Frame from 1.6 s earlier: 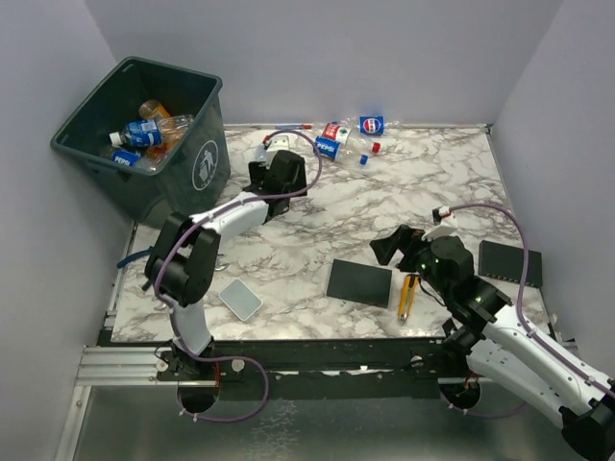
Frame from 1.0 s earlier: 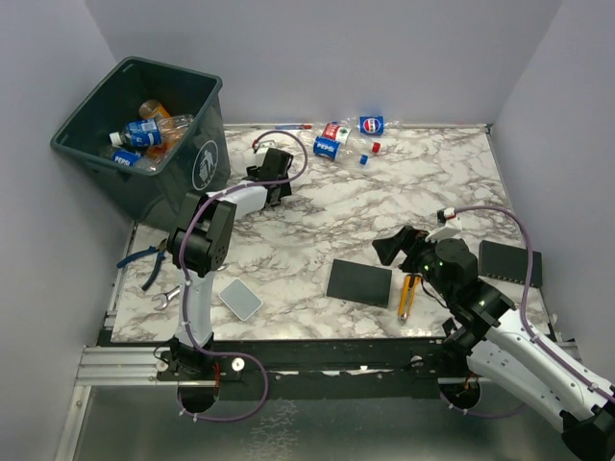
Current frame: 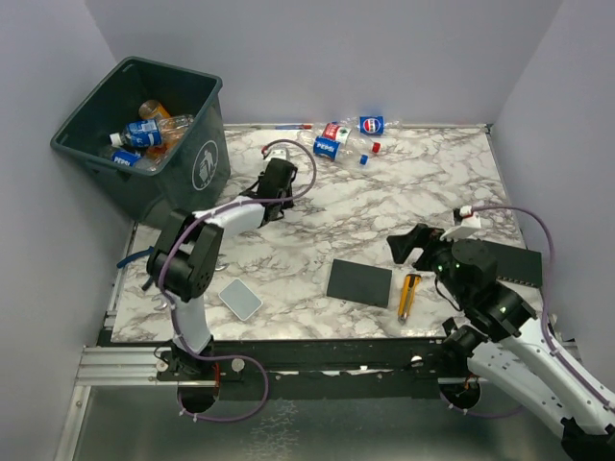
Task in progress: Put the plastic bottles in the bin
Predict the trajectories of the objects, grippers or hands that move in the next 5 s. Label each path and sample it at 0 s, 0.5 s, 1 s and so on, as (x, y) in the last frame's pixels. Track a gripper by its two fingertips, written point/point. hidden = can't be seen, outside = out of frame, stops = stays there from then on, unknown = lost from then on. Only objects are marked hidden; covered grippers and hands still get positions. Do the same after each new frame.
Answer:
clear bottle with white cap: hidden hidden (339, 224) (351, 267) (352, 268) (353, 270) (357, 252) (367, 221) (373, 219) (375, 216) (374, 222)
robot's left gripper: (276, 197)/(285, 196) (293, 211)/(302, 215) (303, 245)/(309, 255) (313, 258)/(313, 269) (316, 254)/(313, 262) (317, 252)/(314, 260) (320, 225)/(325, 259) (336, 215)/(360, 251) (369, 237)/(381, 267) (380, 242)/(384, 253) (377, 251)/(381, 263)
robot's right gripper: (390, 236)/(419, 239) (407, 203)/(441, 201) (369, 205)/(402, 198) (349, 243)/(369, 220) (341, 273)/(353, 251) (340, 283)/(349, 267) (346, 257)/(353, 247) (359, 231)/(364, 220) (363, 225)/(363, 216) (368, 224)/(365, 215) (360, 223)/(364, 212)

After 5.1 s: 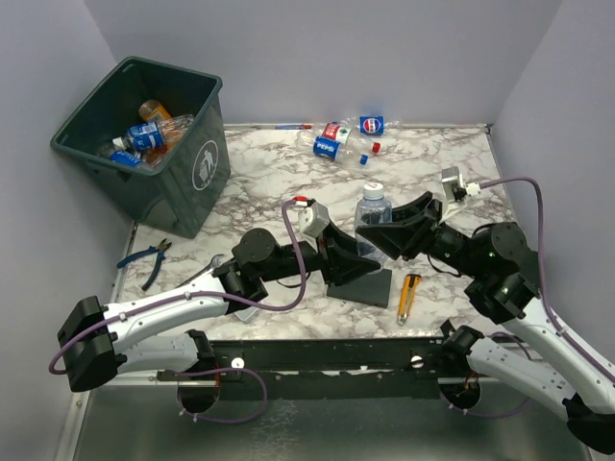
clear bottle with white cap: (373, 225) (379, 237) (378, 240) (377, 241) (366, 224) (329, 157) hidden (178, 123) (182, 119) stops
robot's left gripper: (376, 251)/(380, 263) (344, 207)/(362, 242) (367, 189)/(382, 207) (376, 196)/(388, 210) (381, 205)/(387, 212) (334, 130)/(344, 135) (170, 44)/(185, 40) (153, 76)/(164, 71) (150, 72)/(188, 55) (266, 81)/(315, 86) (280, 194)/(316, 208)
robot's right gripper: (358, 223)/(361, 215) (363, 234)/(367, 224) (361, 241)/(365, 231) (361, 240)/(365, 230) (355, 249)/(366, 223) (377, 234)/(393, 206) (377, 238)/(400, 226) (379, 246)/(399, 237) (377, 244)/(399, 236) (390, 214)/(419, 211) (372, 184)/(403, 192)

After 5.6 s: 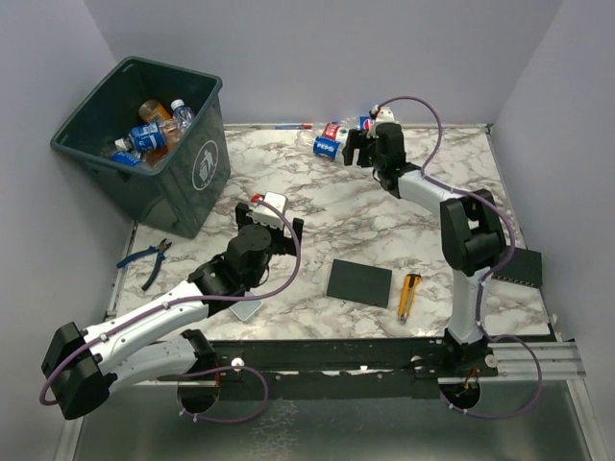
Pepsi bottle with blue cap: (332, 150) (329, 148) (325, 146) (325, 146) (325, 146) (322, 148) (315, 149) (312, 150) (317, 159) (327, 173) (336, 188)
robot's left gripper: (263, 214)/(299, 224) (264, 214)/(299, 225) (264, 215)/(300, 225) (264, 215)/(300, 225) (264, 215)/(299, 225) (266, 221)/(300, 232) (267, 221)/(301, 232) (266, 219)/(300, 230) (265, 218)/(300, 229) (255, 207)/(292, 212) (294, 187)/(319, 189)
robot's right gripper: (344, 150)/(369, 149) (334, 152)/(356, 145) (328, 170)/(348, 164) (329, 175)/(345, 171) (325, 142)/(350, 136) (322, 153)/(344, 145) (316, 163)/(337, 154) (311, 173)/(329, 165) (316, 175)/(326, 171) (321, 183)/(330, 178) (349, 230)/(355, 221)

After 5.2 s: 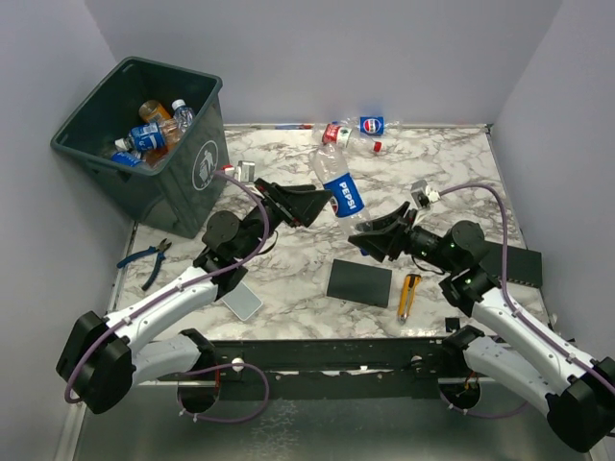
Pepsi bottle with blue cap: (341, 195) (340, 196) (338, 198) (336, 199) (325, 210) (319, 238) (321, 242) (328, 230) (336, 213) (371, 200) (382, 210)
robot's left gripper: (315, 186)/(332, 190) (332, 181)/(344, 191) (329, 172)/(336, 179) (327, 161)/(337, 173) (341, 196)/(350, 221) (350, 260)/(339, 270) (353, 269)/(338, 276) (351, 269)/(336, 275) (352, 262)/(332, 275) (342, 261)/(336, 293) (306, 163)/(341, 186)
robot's right gripper: (351, 235)/(356, 225) (349, 245)/(352, 235) (351, 251)/(353, 239) (352, 245)/(360, 224) (358, 198)/(365, 198) (338, 208)/(341, 219) (321, 224)/(322, 231) (307, 237)/(308, 240) (315, 226)/(315, 227) (376, 181)/(384, 173) (373, 216)/(383, 206)

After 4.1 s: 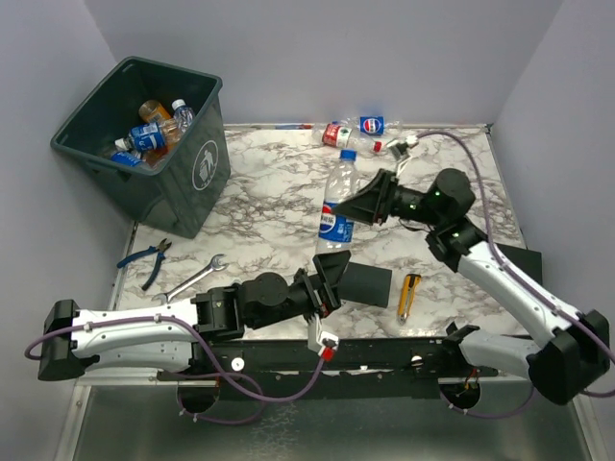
Pepsi bottle with blue cap: (338, 208) (383, 197) (379, 217) (377, 222) (375, 223) (372, 223) (372, 223) (344, 198) (283, 148) (197, 121) (138, 90)
robot's left gripper: (350, 257)/(335, 274) (339, 259)/(341, 295) (319, 128)/(352, 147) (376, 152)/(397, 170) (383, 163)/(399, 178) (386, 169)/(399, 182) (389, 174)/(395, 180) (362, 144)/(370, 149) (264, 93)/(277, 95) (163, 61)/(181, 58) (104, 41)/(116, 34)
robot's right gripper: (333, 207)/(335, 204) (381, 191)/(390, 181) (370, 218)/(379, 209) (367, 222)/(376, 212) (365, 222)/(373, 212) (363, 223)/(371, 213) (358, 229)/(374, 209) (374, 227)/(384, 202) (391, 216)/(410, 198) (373, 231)/(391, 223) (376, 234)/(394, 225)

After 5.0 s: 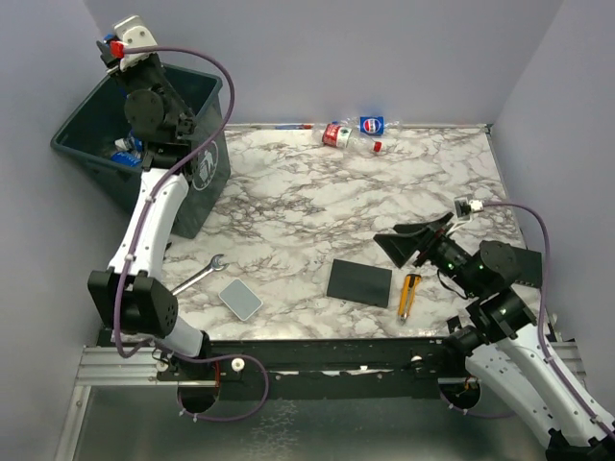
Pepsi bottle with blue cap: (136, 88) (163, 120) (170, 126) stops
red-label bottle with red cap: (346, 138) (346, 138) (346, 138) (346, 138) (345, 139) (344, 141) (342, 167) (339, 208) (337, 233) (335, 235) (339, 229)
robot's left gripper: (101, 39)/(113, 32) (154, 52)/(196, 28) (242, 129)/(280, 124) (245, 201)/(278, 197) (247, 202)/(280, 197) (248, 202)/(281, 198) (237, 192)/(271, 189) (277, 152)/(309, 182) (347, 195)/(354, 229) (357, 217)/(361, 247) (360, 229)/(362, 243)
robot's right gripper: (376, 234)/(393, 226) (376, 216)/(397, 214) (365, 177)/(389, 191) (384, 138)/(398, 159) (374, 139)/(379, 157) (373, 146)/(373, 151) (375, 137)/(376, 143) (365, 168)/(371, 168) (372, 203)/(377, 198) (371, 201)/(375, 195) (367, 205)/(380, 183)

